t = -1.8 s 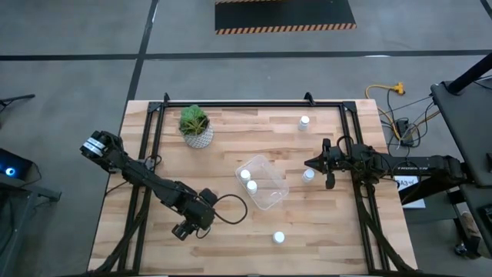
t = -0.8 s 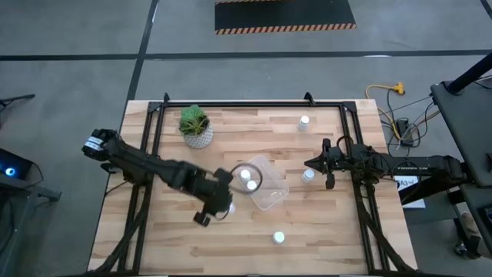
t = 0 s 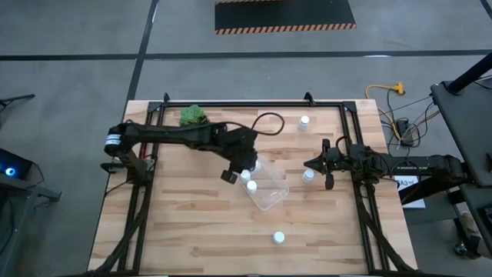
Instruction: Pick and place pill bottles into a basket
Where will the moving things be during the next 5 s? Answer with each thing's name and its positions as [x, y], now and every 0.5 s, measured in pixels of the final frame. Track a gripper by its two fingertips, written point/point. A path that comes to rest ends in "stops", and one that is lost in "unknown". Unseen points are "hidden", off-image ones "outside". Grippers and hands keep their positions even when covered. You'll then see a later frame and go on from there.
robot's left gripper: [255, 158]/[252, 165] [261, 158]/[258, 165] [261, 163]/[258, 170] [260, 162]/[257, 168] [260, 161]/[258, 167] [261, 160]/[257, 168] [263, 159]/[258, 168] [262, 161]/[257, 171] [262, 172]/[256, 183] [255, 176]/[249, 188] [241, 184]/[235, 197]

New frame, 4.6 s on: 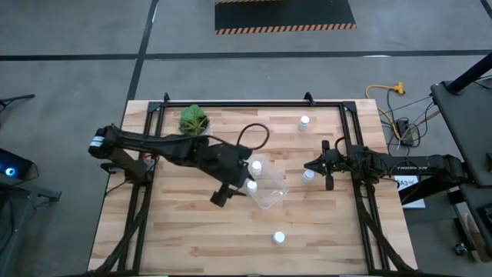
robot's left gripper: [254, 179]/[248, 192] [236, 180]/[230, 194] [207, 159]/[206, 172] [198, 156]/[198, 168] [186, 154]/[186, 167] [191, 159]/[190, 171] [191, 161]/[190, 173] [190, 162]/[189, 174] [192, 164]/[192, 175] [194, 164]/[194, 176] [194, 169]/[192, 180]

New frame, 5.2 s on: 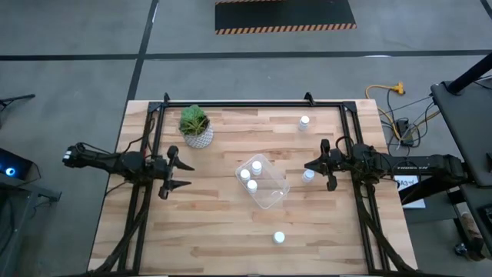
robot's right gripper: [304, 166]/[304, 165] [304, 163]/[304, 163] [304, 156]/[304, 156] [305, 151]/[306, 145] [309, 137]/[315, 124] [313, 119]/[323, 104] [311, 107]/[321, 93] [309, 96]/[319, 84] [314, 90]/[323, 77] [310, 88]/[319, 77] [313, 99]/[321, 89]

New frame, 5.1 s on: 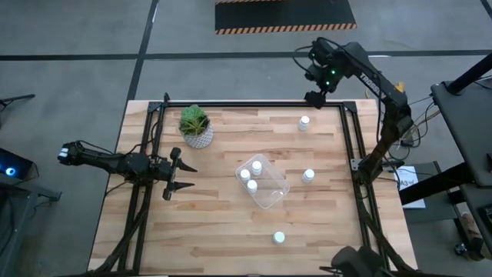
robot's right gripper: [314, 103]/[321, 92] [310, 112]/[316, 102] [305, 120]/[311, 110] [304, 123]/[309, 113] [303, 124]/[308, 115] [300, 126]/[305, 117] [300, 128]/[304, 118] [302, 124]/[307, 116] [303, 123]/[306, 118] [302, 126]/[304, 121] [294, 128]/[296, 123]

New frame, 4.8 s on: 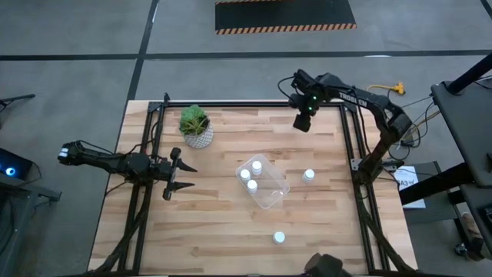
white pill bottle: hidden [286, 142] [274, 160] [270, 167] [269, 171] [266, 173] [259, 170] [256, 170] [259, 175] stops
robot's right gripper: [297, 124]/[299, 120] [286, 140]/[286, 135] [275, 161]/[275, 155] [270, 166]/[270, 159] [271, 170]/[271, 164] [269, 173]/[269, 167] [260, 166]/[260, 160] [262, 172]/[262, 166] [263, 177]/[263, 171] stops

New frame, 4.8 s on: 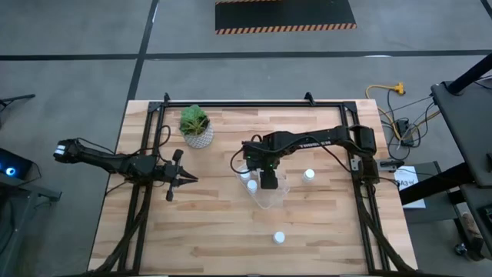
robot's right gripper: [263, 176]/[263, 170] [265, 177]/[264, 170] [264, 178]/[264, 170] [265, 179]/[265, 170] [266, 175]/[266, 166] [278, 173]/[279, 163] [295, 174]/[297, 165] [302, 174]/[304, 165] [305, 174]/[308, 165] [308, 177]/[310, 168] [309, 178]/[311, 169]

